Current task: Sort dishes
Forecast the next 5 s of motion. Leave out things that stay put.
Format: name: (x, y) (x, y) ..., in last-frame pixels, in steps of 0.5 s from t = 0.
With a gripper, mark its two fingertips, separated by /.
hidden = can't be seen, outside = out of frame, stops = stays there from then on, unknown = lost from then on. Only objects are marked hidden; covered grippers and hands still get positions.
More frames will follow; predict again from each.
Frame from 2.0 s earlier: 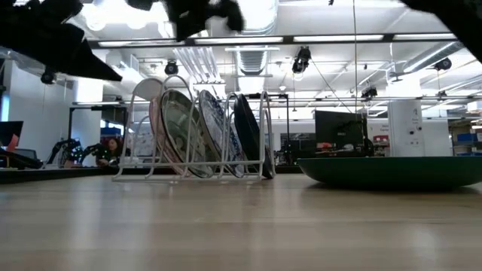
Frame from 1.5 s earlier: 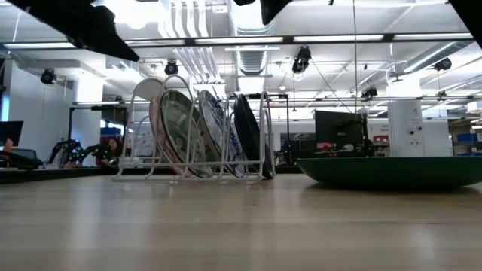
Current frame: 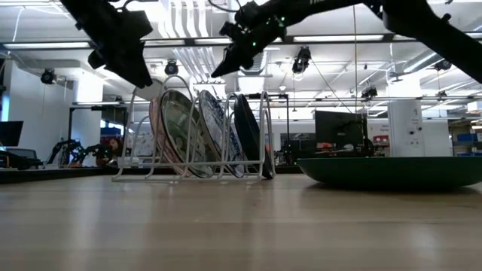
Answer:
red patterned plate: (172, 135) (172, 135) (172, 135) (169, 135) (169, 135) (168, 135) (167, 135) (166, 135) (165, 135) (164, 135) (159, 135)
green floral plate: (188, 134) (188, 134) (188, 134) (186, 134) (186, 134) (183, 134) (179, 133) stops
dark blue-gray plate: (253, 136) (253, 136) (253, 136) (252, 136) (252, 136) (248, 135) (244, 134) stops
robot's left gripper: (144, 88)/(150, 86) (139, 102)/(145, 105) (138, 104)/(146, 108) (136, 105)/(144, 109) (136, 107)/(145, 111) (130, 106)/(138, 113) (132, 108)/(140, 113) (131, 118)/(140, 121) (137, 118)/(144, 121) (141, 116)/(141, 117) (140, 105)/(140, 105)
robot's right gripper: (210, 76)/(210, 76) (209, 84)/(208, 83) (201, 75)/(197, 71) (188, 77)/(187, 74) (181, 88)/(181, 86) (179, 95)/(179, 94) (179, 97)/(179, 97) (178, 96)/(178, 96) (177, 95)/(177, 95) (177, 96)/(177, 96) (185, 94)/(185, 93)

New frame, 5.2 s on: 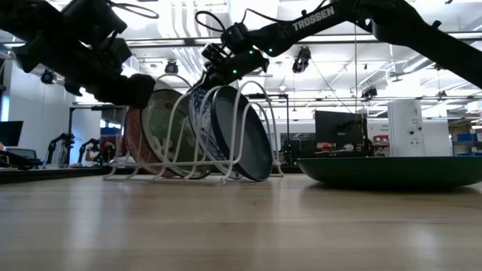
red patterned plate: (157, 135) (153, 133) (150, 128) (148, 122) (147, 117) (146, 111) (150, 106) (153, 99) (147, 93) (138, 89) (132, 85)
robot's left gripper: (139, 103)/(139, 103) (140, 96)/(140, 96) (145, 83)/(145, 83) (145, 78)/(145, 78) (147, 74)/(147, 74) (148, 61)/(148, 61) (155, 57)/(155, 57) (164, 48)/(164, 48) (167, 42)/(167, 42) (167, 42)/(167, 42) (163, 24)/(167, 27)
robot's right gripper: (187, 95)/(187, 94) (193, 94)/(193, 91) (203, 92)/(204, 89) (191, 68)/(191, 67) (178, 58)/(178, 58) (180, 62)/(179, 61) (174, 60)/(173, 59) (168, 58)/(167, 57) (165, 59)/(165, 57) (163, 57)/(163, 57) (161, 54)/(161, 54)

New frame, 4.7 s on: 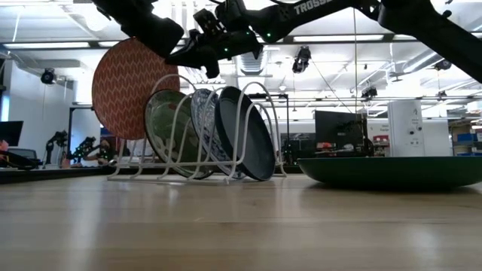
red patterned plate: (136, 88) (130, 84) (122, 78) (107, 71) (93, 64) (83, 66) (94, 102) (108, 137) (141, 169) (167, 195) (167, 195)
robot's left gripper: (167, 42)/(167, 42) (158, 13)/(167, 20) outside outside outside outside outside outside outside outside outside
robot's right gripper: (163, 57)/(163, 57) (160, 52)/(160, 52) (154, 46)/(154, 46) (151, 25)/(151, 25) (133, 16)/(133, 16) (118, 8)/(118, 8) (123, 36)/(123, 36) (130, 73)/(130, 73) (176, 160)/(176, 160) (198, 136)/(198, 136) (313, 114)/(313, 114)

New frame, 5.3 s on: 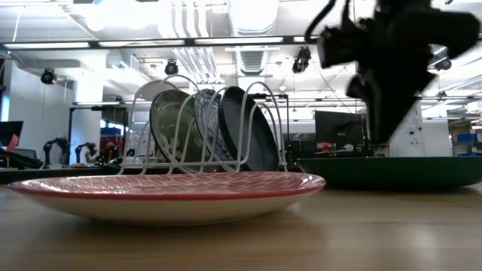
robot's left gripper: outside (139, 5)/(144, 6) (139, 47)/(141, 48) (147, 50)/(150, 48) (143, 69)/(150, 68) (149, 84)/(156, 84) (148, 95)/(154, 96) (151, 97)/(155, 96) (144, 103)/(148, 102) (146, 102)/(149, 101) (150, 103)/(154, 103)
robot's right gripper: (382, 145)/(377, 146) (410, 182)/(397, 178) (404, 153)/(391, 149) (397, 138)/(384, 137) (451, 134)/(422, 141) (471, 131)/(440, 140) (478, 146)/(445, 151) (456, 148)/(433, 148) (457, 176)/(437, 172) (440, 177)/(439, 177) (442, 178)/(441, 178)

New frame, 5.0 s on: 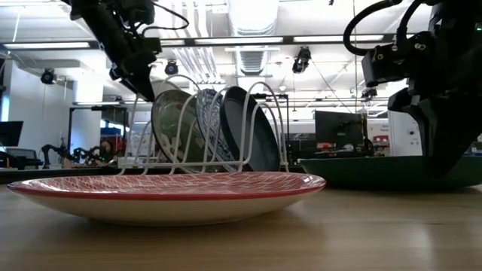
dark green plate: (397, 172) (401, 172) (405, 173) (410, 174) stops
green floral plate: (187, 134) (188, 133) (186, 133) (185, 132) (185, 132) (185, 132) (185, 132) (186, 132) (192, 135) (198, 135) (203, 135)
blue and white patterned plate: (226, 134) (216, 130) hidden hidden hidden hidden hidden hidden (210, 131) (218, 132) (229, 133)
dark blue-gray plate: (250, 134) (240, 128) (225, 126) (211, 125) (208, 124) (208, 124) (208, 124) (213, 125) (232, 129) (249, 133) (261, 135)
robot's left gripper: (150, 103)/(154, 103) (150, 105)/(151, 105) (149, 105)/(150, 105) (146, 105)/(153, 104) (135, 91)/(143, 90) (130, 64)/(139, 60) (151, 37)/(157, 30) (146, 52)/(152, 49) (141, 50)/(147, 49) stops
robot's right gripper: (442, 178)/(441, 178) (446, 178)/(446, 178) (450, 175)/(450, 175) (447, 174)/(445, 173) (473, 155)/(456, 155) (432, 102)/(421, 106) (266, 66)/(266, 66) (266, 90)/(266, 90) (273, 106)/(273, 106) (281, 118)/(281, 118) (278, 123)/(278, 123)

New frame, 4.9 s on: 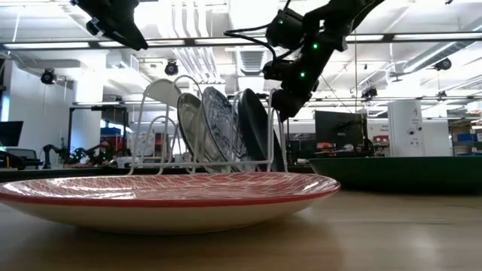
dark green plate: (411, 174) (411, 174) (411, 174) (411, 174) (411, 174) (389, 144) (351, 94) (299, 46) (207, 13) (189, 4) (173, 11)
robot's left gripper: (140, 50)/(147, 49) (142, 55)/(149, 55) (145, 48)/(152, 49) (162, 33)/(164, 31) (166, 33)/(169, 29) (168, 37)/(170, 33) (155, 11)/(158, 4) outside outside outside outside
robot's right gripper: (279, 122)/(279, 122) (275, 124)/(275, 124) (332, 129)/(332, 129) (350, 79)/(355, 87) (383, 155)/(392, 155) (391, 191)/(397, 182) (382, 153)/(382, 152) outside outside outside outside

